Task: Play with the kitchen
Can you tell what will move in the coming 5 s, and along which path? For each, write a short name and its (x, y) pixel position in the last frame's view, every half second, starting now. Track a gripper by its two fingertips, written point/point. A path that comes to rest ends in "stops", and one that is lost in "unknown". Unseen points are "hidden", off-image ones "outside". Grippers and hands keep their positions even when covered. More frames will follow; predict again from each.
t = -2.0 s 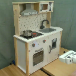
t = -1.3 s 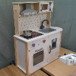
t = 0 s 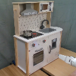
gripper: (58, 55)/(63, 56) (58, 54)/(61, 56) (57, 53)/(60, 56) (56, 53)/(59, 57) (54, 52)/(56, 57) (52, 51)/(54, 56) (51, 50)/(53, 55) (50, 49)/(51, 54) (50, 48)/(50, 54) (48, 48)/(48, 53) (45, 47)/(45, 52)

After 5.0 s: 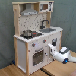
white oven door with window and gray handle: (38, 58) (38, 58) (38, 58) (38, 58) (38, 58) (38, 58) (38, 58) (39, 58) (40, 59) (41, 60) (41, 61)
gripper: (45, 47)/(45, 52) (43, 47)/(43, 53) (43, 48)/(43, 54) (44, 47)/(45, 53) (43, 47)/(44, 53) (41, 47)/(42, 52) (41, 49)/(41, 49) (42, 49)/(42, 49) (43, 49)/(43, 49) (45, 51)/(45, 51) (46, 52)/(46, 52)

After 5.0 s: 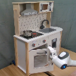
gripper: (46, 52)/(46, 52) (46, 53)/(46, 53) (46, 50)/(46, 56) (46, 52)/(45, 57) (45, 52)/(44, 57) (44, 50)/(44, 55) (45, 48)/(45, 53) (45, 46)/(47, 50) (46, 44)/(48, 48) (46, 43)/(48, 47) (45, 42)/(49, 46)

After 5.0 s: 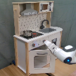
gripper: (45, 42)/(49, 46) (45, 40)/(49, 44) (45, 38)/(50, 42) (45, 38)/(50, 41) (45, 40)/(51, 43) (47, 40)/(53, 43) (48, 39)/(55, 41) (48, 41)/(55, 42) (49, 43)/(56, 44) (48, 44)/(55, 45) (47, 45)/(53, 45)

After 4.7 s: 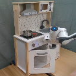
white oven door with window and gray handle: (42, 62) (42, 62) (42, 62) (42, 62) (42, 62) (42, 62) (42, 62) (42, 62) (42, 62) (42, 63) (42, 64)
gripper: (48, 44)/(54, 45) (47, 45)/(53, 45) (49, 45)/(49, 45) (49, 46)/(49, 46) (48, 47)/(48, 47) (48, 48)/(48, 48) (48, 50)/(48, 50) (48, 51)/(48, 51) (47, 53)/(47, 53) (46, 55)/(46, 55) (46, 57)/(46, 57)

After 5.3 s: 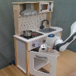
gripper: (46, 57)/(46, 57) (44, 53)/(44, 53) (45, 52)/(45, 52) (45, 51)/(45, 51) (42, 51)/(49, 52) (42, 50)/(49, 51) (43, 48)/(50, 49) (44, 46)/(51, 47) (45, 44)/(52, 45) (46, 42)/(53, 43) (48, 40)/(55, 41)

